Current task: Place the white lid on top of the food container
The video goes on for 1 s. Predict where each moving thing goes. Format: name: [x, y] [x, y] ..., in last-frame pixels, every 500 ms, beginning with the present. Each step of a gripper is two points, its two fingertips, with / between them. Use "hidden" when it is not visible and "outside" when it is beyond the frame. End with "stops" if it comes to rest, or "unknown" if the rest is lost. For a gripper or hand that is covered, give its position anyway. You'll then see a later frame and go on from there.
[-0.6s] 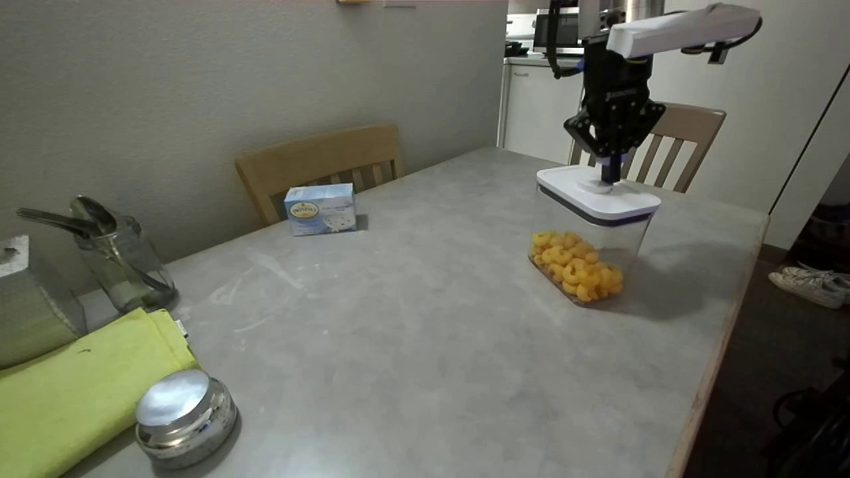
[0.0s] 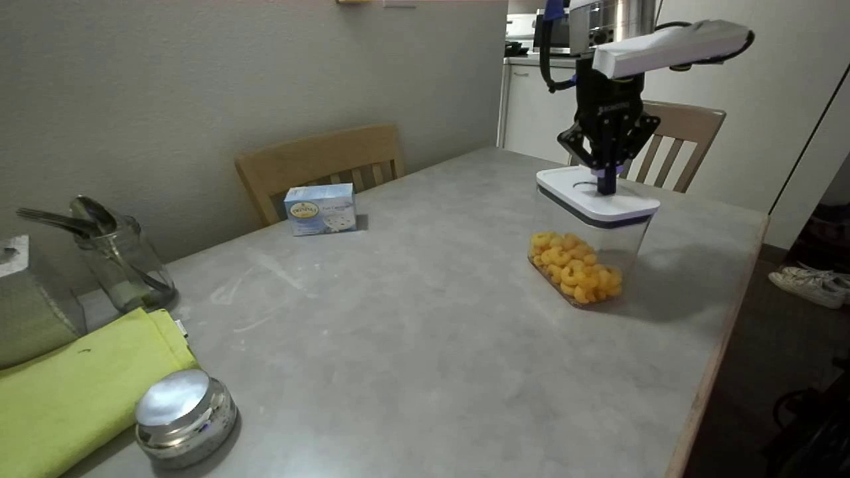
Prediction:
gripper: [605, 191]/[605, 191] [632, 155]/[631, 155] [602, 97]/[586, 105]

